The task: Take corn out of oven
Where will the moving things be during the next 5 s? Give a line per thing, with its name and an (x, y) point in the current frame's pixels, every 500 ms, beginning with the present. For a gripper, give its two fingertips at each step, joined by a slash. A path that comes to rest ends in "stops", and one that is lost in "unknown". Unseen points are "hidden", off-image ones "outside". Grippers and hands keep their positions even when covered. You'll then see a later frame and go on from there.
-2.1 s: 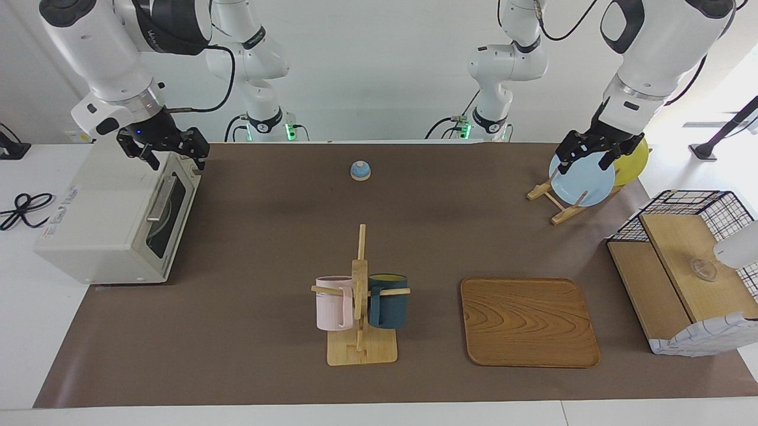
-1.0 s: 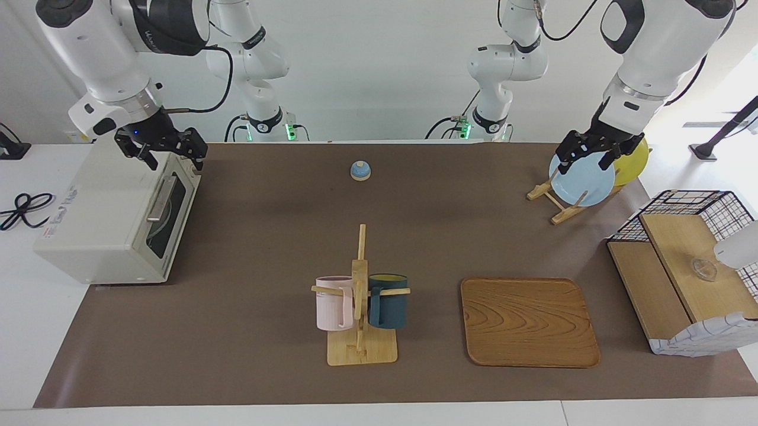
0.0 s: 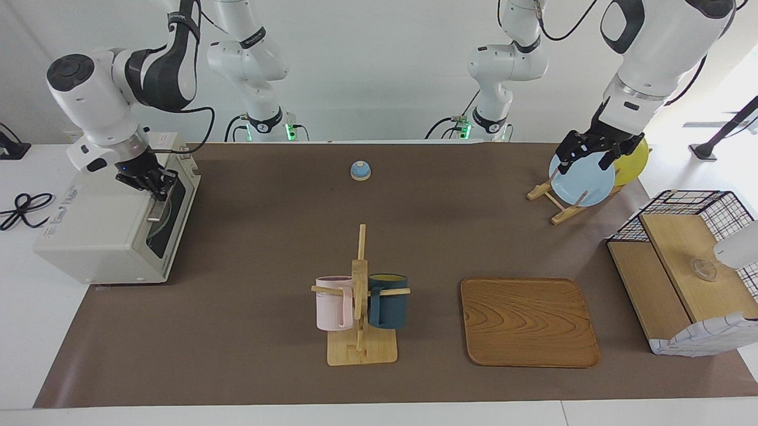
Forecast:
toaster oven door: (169, 217) (170, 217) (180, 220) (189, 225) (201, 230) (205, 231) stops
light green plate: hidden hidden (150, 215) (155, 215) (162, 216) (166, 217) stops
yellow corn cob: hidden hidden hidden (152, 213) (159, 214) (163, 215) stops
robot's right gripper: (161, 198)/(162, 198) (166, 199)/(167, 199) (193, 205)/(194, 205) (221, 220)/(221, 220) (236, 232)/(236, 232) (240, 237)/(240, 237) (241, 236)/(241, 236) (252, 234)/(252, 234) (219, 227)/(240, 226) (195, 221)/(223, 221) (199, 218)/(218, 218)

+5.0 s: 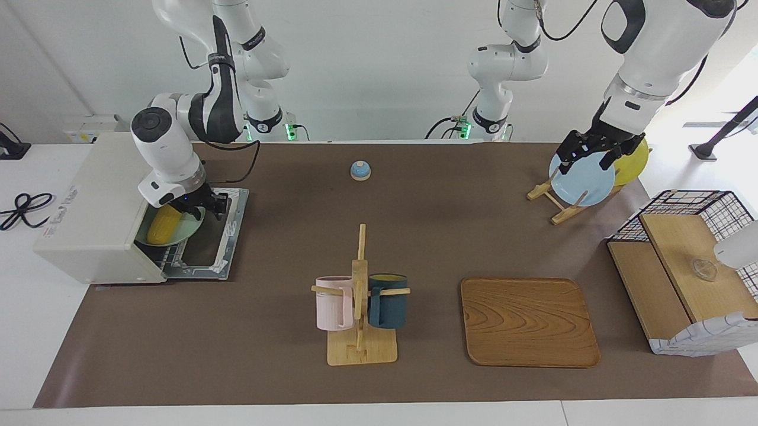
light green plate: (171, 219) (171, 219) (173, 218) (221, 213) (283, 209) (348, 216) (363, 221) (367, 227) stops
yellow corn cob: (168, 217) (168, 216) (173, 215) (214, 209) (277, 206) (343, 213) (357, 219) (365, 226) stops
robot's left gripper: (565, 171)/(603, 167) (566, 171)/(604, 167) (566, 171)/(604, 167) (566, 171)/(604, 167) (567, 172)/(605, 168) (569, 173)/(606, 169) (572, 176)/(609, 172) (571, 176)/(608, 172) (560, 176)/(598, 173) (504, 180)/(543, 183) (422, 197)/(458, 202)
robot's right gripper: (199, 218)/(218, 218) (200, 214)/(213, 214) (205, 211)/(207, 211) (255, 201)/(256, 201) (315, 202)/(316, 202) (381, 215)/(382, 215) (397, 221)/(398, 221) (397, 225)/(409, 226) (374, 216)/(380, 216) (292, 209)/(292, 209) (243, 213)/(244, 213)

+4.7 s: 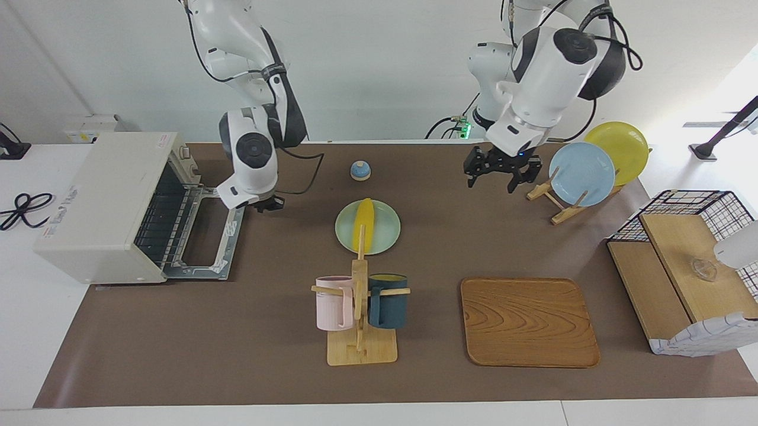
toaster oven door: (208, 233) (208, 233) (208, 233) (208, 233) (207, 232) (198, 227) (180, 220) (171, 217) stops
yellow corn cob: (364, 226) (364, 226) (364, 226) (364, 226) (363, 227) (367, 231) (457, 244) (534, 279) (531, 310) (529, 335) (529, 335)
robot's left gripper: (473, 186)/(510, 191) (394, 207)/(429, 212) (355, 220)/(386, 224) (348, 227)/(378, 230) (349, 226)/(370, 229) (361, 231)/(380, 232) (440, 236)/(460, 236) (521, 288)/(541, 286) (520, 334)/(539, 331) (514, 335)/(543, 333) (516, 327)/(551, 325)
robot's right gripper: (261, 210)/(261, 210) (243, 212)/(244, 212) (247, 215)/(248, 215) (253, 216)/(253, 216) (247, 213)/(247, 213) (220, 188)/(220, 188) (182, 175)/(182, 175) (172, 173)/(173, 173) (173, 158)/(174, 158) (170, 151)/(199, 150) (172, 146)/(215, 145)

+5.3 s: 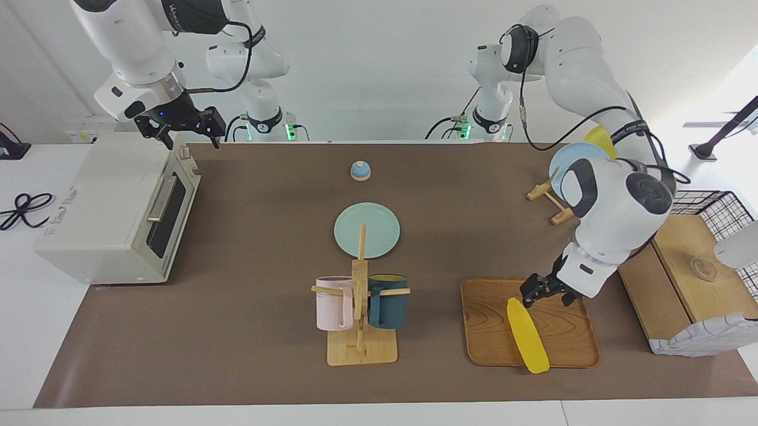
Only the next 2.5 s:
robot's left gripper: (530, 305)/(566, 303) (566, 237)/(606, 233) (571, 183)/(609, 179) (570, 172)/(608, 168) (571, 153)/(611, 148) (565, 153)/(604, 148)

